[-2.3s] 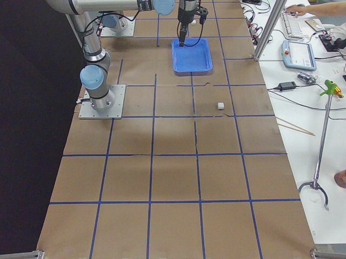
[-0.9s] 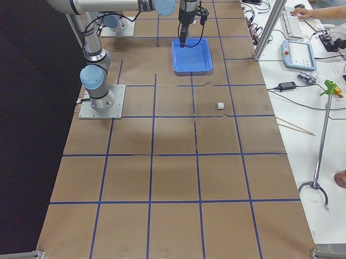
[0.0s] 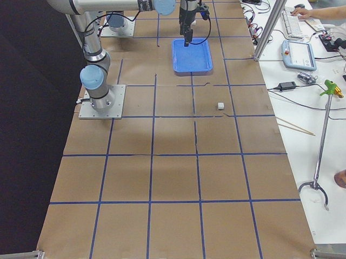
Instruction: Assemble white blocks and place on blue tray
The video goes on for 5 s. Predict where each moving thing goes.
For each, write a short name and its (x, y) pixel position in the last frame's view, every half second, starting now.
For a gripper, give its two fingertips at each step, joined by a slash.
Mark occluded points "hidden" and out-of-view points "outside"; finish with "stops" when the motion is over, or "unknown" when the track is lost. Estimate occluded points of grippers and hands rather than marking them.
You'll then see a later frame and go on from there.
small white block: (194, 22) hidden hidden hidden (194, 22) (194, 22) (194, 22) (194, 19) (196, 15) (199, 17) (203, 20)
robot's left gripper: (190, 4)/(190, 9) (194, 10)/(194, 16) (196, 15)/(195, 21) (197, 17)/(196, 23) (197, 19)/(196, 24) (196, 21)/(196, 24) (196, 21)/(196, 23) (197, 19)/(196, 21) (200, 15)/(197, 17) (203, 15)/(199, 16) (206, 22)/(201, 22)
robot's right gripper: (182, 36)/(186, 46) (180, 38)/(191, 46) (187, 45)/(203, 48) (201, 61)/(218, 62) (216, 74)/(233, 74) (218, 91)/(234, 90) (212, 97)/(227, 96) (212, 101)/(227, 100) (214, 104)/(228, 104) (213, 105)/(227, 105) (214, 105)/(225, 105)

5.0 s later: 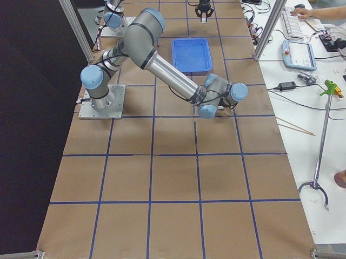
small white block: (221, 106) (222, 105) (224, 104) (224, 99) (217, 89) (205, 78) (200, 75) (196, 72) (195, 71) (195, 68) (196, 65)
small white block: (203, 20) (201, 28) (199, 35) (193, 42) hidden hidden hidden hidden hidden hidden hidden
robot's left gripper: (206, 22)/(202, 22) (207, 30)/(203, 30) (204, 36)/(200, 36) (195, 45)/(191, 44) (190, 48)/(185, 48) (190, 50)/(185, 49) (191, 51)/(186, 51) (192, 54)/(187, 53) (195, 53)/(184, 52) (196, 43)/(184, 43) (189, 23)/(176, 23)
robot's right gripper: (214, 105)/(225, 105) (218, 106)/(224, 106) (220, 105)/(225, 105) (222, 100)/(228, 100) (216, 88)/(222, 88) (201, 77)/(207, 77) (194, 73)/(200, 72) (193, 72)/(198, 71) (193, 71)/(198, 70) (192, 70)/(198, 70) (193, 68)/(198, 68)

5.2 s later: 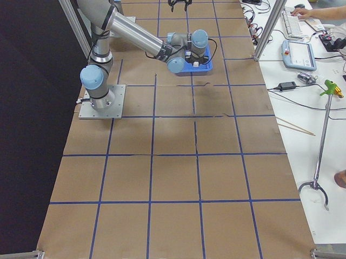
small white block: (196, 64) (194, 58) (192, 57) (191, 56) stops
robot's left gripper: (185, 13)/(173, 14) outside/(171, 3) outside outside outside outside stops
robot's right gripper: (193, 64)/(198, 65) (191, 57)/(196, 57) (189, 56)/(194, 56) (188, 57)/(193, 57) (189, 58)/(193, 58) (188, 57)/(193, 57) stops

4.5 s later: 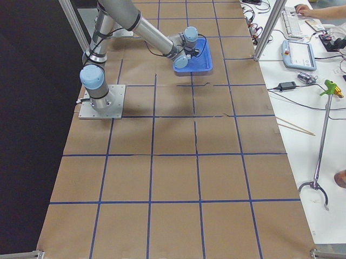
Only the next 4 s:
robot's right gripper: (186, 57)/(191, 57) (186, 57)/(191, 57) (186, 56)/(191, 57) (185, 56)/(192, 57) (183, 56)/(195, 57) (185, 54)/(197, 56) (189, 45)/(201, 51) (193, 38)/(200, 48) (188, 33)/(189, 44)

